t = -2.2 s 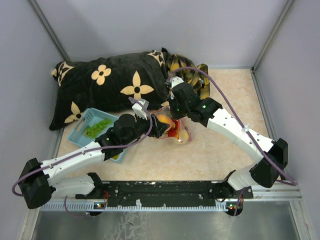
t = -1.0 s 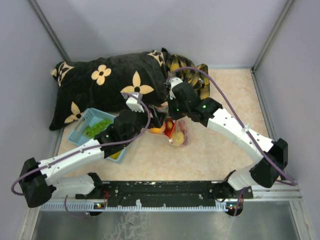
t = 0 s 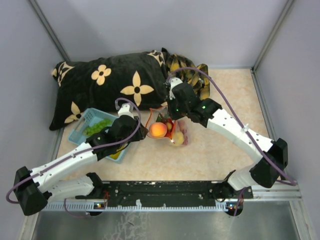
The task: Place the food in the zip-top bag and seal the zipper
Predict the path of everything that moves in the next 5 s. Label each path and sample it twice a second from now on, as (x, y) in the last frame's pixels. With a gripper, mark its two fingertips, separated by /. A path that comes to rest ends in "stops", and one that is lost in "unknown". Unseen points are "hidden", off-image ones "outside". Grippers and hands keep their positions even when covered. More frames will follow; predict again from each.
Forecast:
clear zip-top bag with orange zipper: (169, 125) (168, 125) (162, 124) (166, 123) (167, 121) (166, 122) (167, 124) stops
orange peach: (158, 130) (160, 130) (167, 132) (171, 129) (169, 131) (168, 132) stops
round pale yellow fruit: (178, 138) (177, 138) (159, 142) (168, 140) (171, 139) (173, 138) (176, 138) stops
red lychee cluster with leaves: (166, 123) (166, 122) (160, 121) (165, 119) (167, 119) (167, 119) stops
purple grape bunch: (183, 133) (183, 134) (153, 140) (165, 141) (170, 142) (174, 141) (177, 140) (180, 140) stops
robot's left gripper: (142, 131)/(147, 130) (149, 129)/(149, 129) (152, 116)/(152, 116) (154, 118)/(154, 118) (150, 117)/(151, 117) (129, 119)/(139, 117) (108, 139)/(123, 134) (106, 151)/(122, 146) (111, 151)/(126, 147) (112, 148)/(124, 144) (115, 153)/(126, 149)
robot's right gripper: (168, 113)/(168, 113) (169, 113)/(169, 113) (179, 113)/(180, 112) (181, 111)/(182, 111) (182, 109)/(183, 109) (180, 108)/(180, 108) (178, 109)/(179, 109) stops

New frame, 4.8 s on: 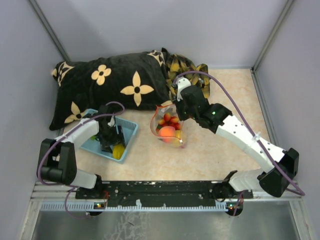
yellow starfruit: (118, 151) (117, 151) (118, 130) (141, 114) (162, 118) (171, 127) (175, 130) stops
robot's left gripper: (113, 152)/(125, 147) (114, 151)/(124, 148) (116, 128)/(125, 125) (139, 110)/(146, 110) (161, 113)/(168, 113) (165, 118)/(175, 118) (158, 112)/(172, 113) (128, 114)/(146, 113) (96, 127)/(113, 120) (89, 127)/(104, 119) (95, 134)/(107, 126)

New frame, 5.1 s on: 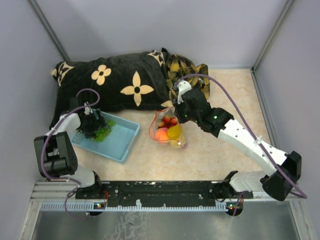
green grape bunch: (102, 131) (105, 132) (104, 132) (107, 128) (117, 122) (135, 110) (159, 116) (171, 122) (168, 120) (174, 127) (172, 129)
robot's left gripper: (97, 135)/(109, 128) (100, 132)/(114, 127) (101, 136)/(113, 133) (107, 129)/(109, 128) (113, 120)/(115, 120) (127, 109)/(128, 109) (152, 114)/(154, 115) (166, 119)/(167, 121) (160, 116)/(162, 119) (170, 122)/(171, 125) (161, 109)/(169, 121)

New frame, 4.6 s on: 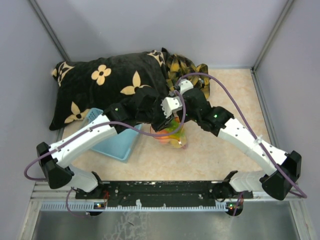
clear zip-top bag with orange zipper: (169, 127) (170, 127) (170, 127) (170, 127) (165, 124) (163, 123) (161, 122) (160, 122) (160, 124) (158, 125) (157, 125)
orange peach: (162, 135) (163, 136) (163, 136) (163, 136) (162, 131) (158, 131) (154, 131) (155, 132) (157, 133) (154, 134) (154, 134)
yellow starfruit: (176, 131) (177, 131) (178, 131) (178, 131) (175, 128) (172, 127) (169, 125) (169, 124) (169, 124) (167, 124) (166, 124)
green grape bunch: (174, 128) (172, 130) (169, 131) (166, 132) (163, 132) (161, 130) (159, 128) (160, 127) (162, 127) (160, 127) (159, 129)
round pale yellow fruit: (178, 140) (179, 140) (179, 140) (180, 140) (172, 137) (168, 137) (165, 136) (166, 137) (169, 140) (168, 140) (166, 140)
red lychee cluster with leaves: (170, 122) (170, 122) (171, 122) (171, 122) (165, 118) (160, 117) (156, 115) (155, 117) (155, 121) (153, 122) (153, 122)
purple grape bunch: (181, 140) (182, 141) (183, 141) (184, 141) (174, 141) (169, 140) (163, 140) (164, 141) (168, 145) (167, 146) (165, 145)
robot's left gripper: (170, 121)/(172, 126) (159, 107)/(168, 119) (150, 115)/(160, 122) (159, 122)/(159, 122) (153, 112)/(153, 112) (149, 107)/(149, 107) (148, 108)/(148, 108) (148, 108)/(148, 108) (145, 107)/(145, 107) (139, 110)/(139, 110) (140, 111)/(140, 111)
robot's right gripper: (178, 112)/(178, 112) (178, 112)/(178, 112) (177, 112)/(178, 112) (177, 112)/(177, 112) (176, 112)/(183, 108) (181, 141)/(188, 132) (176, 146)/(180, 139) (175, 139)/(177, 135) (178, 129)/(179, 129) (178, 130)/(178, 129) (175, 134)/(178, 130)

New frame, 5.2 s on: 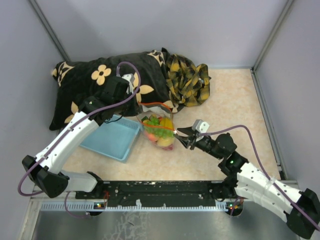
clear zip-top bag with orange zipper: (157, 125) (160, 126) (164, 127) (166, 129) (166, 131) (166, 131) (165, 132) (165, 134) (159, 134) stops
orange peach: (154, 134) (157, 135) (163, 137) (165, 140) (166, 141) (166, 142) (165, 142) (164, 142) (158, 140) (156, 142) (158, 143)
yellow starfruit: (166, 125) (168, 125) (171, 125) (171, 126) (172, 127) (173, 130) hidden hidden hidden hidden hidden
green grape bunch: (158, 130) (161, 130) (166, 130) (168, 133) (167, 135) (166, 135) (165, 136) (165, 136) (156, 133) (154, 135) (155, 136)
round pale yellow fruit: (166, 140) (170, 140) (177, 141) (179, 142) (179, 143) (179, 143) (180, 143) (181, 142) (175, 139) (173, 142) (174, 140)
red lychee cluster with leaves: (153, 121) (155, 124) (158, 127) (160, 131) (160, 134) (160, 135) (160, 136) (159, 136) hidden hidden hidden
purple grape bunch: (165, 145) (170, 145) (180, 145) (181, 145) (182, 145) (182, 145) (182, 145) (183, 145) (180, 143) (178, 147) (179, 144)
robot's left gripper: (140, 111)/(140, 111) (141, 110)/(141, 110) (142, 99)/(150, 103) (168, 109)/(169, 125) (180, 123)/(178, 134) (183, 127)/(181, 134) (182, 130)/(181, 131) (177, 128)/(177, 128) (163, 123)/(163, 123) (166, 126)/(166, 127) (167, 127)/(167, 127)
robot's right gripper: (174, 133)/(177, 128) (175, 132)/(175, 131) (178, 124)/(178, 124) (179, 126)/(179, 126) (180, 129)/(180, 129) (180, 130)/(180, 129) (180, 130)/(180, 129) (183, 129)/(183, 129) (188, 126)/(188, 126) (172, 131)/(175, 122) (169, 126)/(169, 126)

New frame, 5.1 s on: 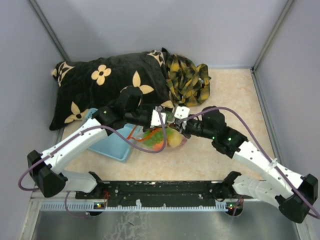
clear zip-top bag with orange zipper: (158, 136) (164, 136) (168, 133) (166, 137) (168, 138) (169, 138) (175, 135) (179, 135) (180, 130) (186, 123) (188, 123)
orange peach: (159, 143) (164, 144) (167, 138) (164, 142) (164, 144) (166, 144) (173, 141) (175, 139) (179, 130) (190, 115) (190, 115)
yellow starfruit: hidden (174, 131) (178, 130) (176, 135) hidden hidden hidden (187, 134) (186, 131) hidden hidden
green grape bunch: (155, 136) (160, 135) (166, 129) (165, 132) (164, 134) (166, 134) (173, 131) (177, 129) (182, 123) (196, 120) (196, 120)
round pale yellow fruit: (174, 139) (179, 141) (182, 137) (178, 144) (178, 146) (179, 146) (186, 143) (189, 145) (191, 140) (199, 131) (199, 131)
red lychee cluster with leaves: hidden (154, 141) (156, 137) (152, 140) (152, 141) (153, 141) (161, 139) (165, 137) (167, 132) (177, 124) (177, 124)
purple grape bunch: (179, 143) (182, 146) (180, 143) (175, 149) (175, 150) (173, 150) (179, 147) (182, 150) (184, 147) (190, 139) (190, 139)
robot's left gripper: (167, 126)/(167, 126) (163, 126)/(163, 126) (153, 122)/(154, 123) (156, 123)/(156, 123) (160, 125)/(160, 126) (160, 126)/(160, 126) (157, 123)/(157, 123) (155, 117)/(156, 123) (128, 97)/(141, 111) (93, 101)/(114, 107) (81, 114)/(100, 116)
robot's right gripper: (170, 125)/(170, 124) (182, 120)/(182, 120) (193, 118)/(193, 118) (183, 124)/(187, 117) (165, 133)/(166, 125) (163, 127)/(163, 127) (178, 123)/(178, 122) (179, 122)/(179, 121) (178, 117)/(181, 112) (195, 111)/(209, 104) (226, 114)/(243, 114)

